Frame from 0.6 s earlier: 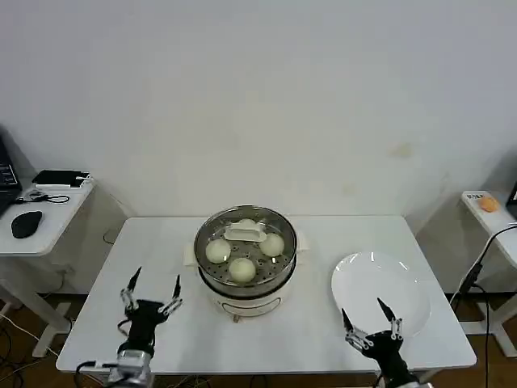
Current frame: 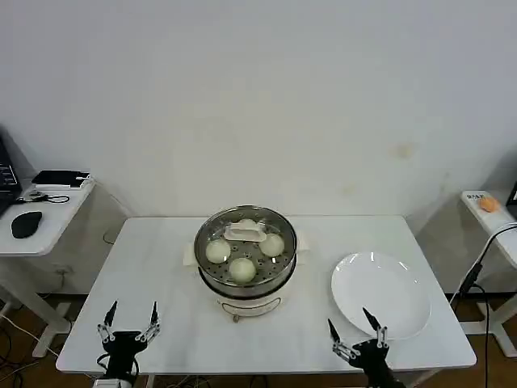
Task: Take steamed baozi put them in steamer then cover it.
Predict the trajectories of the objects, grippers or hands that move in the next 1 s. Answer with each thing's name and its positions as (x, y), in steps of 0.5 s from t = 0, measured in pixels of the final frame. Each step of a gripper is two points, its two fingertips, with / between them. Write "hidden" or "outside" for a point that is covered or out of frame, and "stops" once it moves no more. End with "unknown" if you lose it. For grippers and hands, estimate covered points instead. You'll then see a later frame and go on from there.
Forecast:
robot's left gripper: (122, 297)/(156, 298) (123, 308)/(156, 309) (126, 312)/(159, 312)
robot's right gripper: (333, 314)/(362, 304) (329, 322)/(358, 314) (330, 321)/(358, 313)

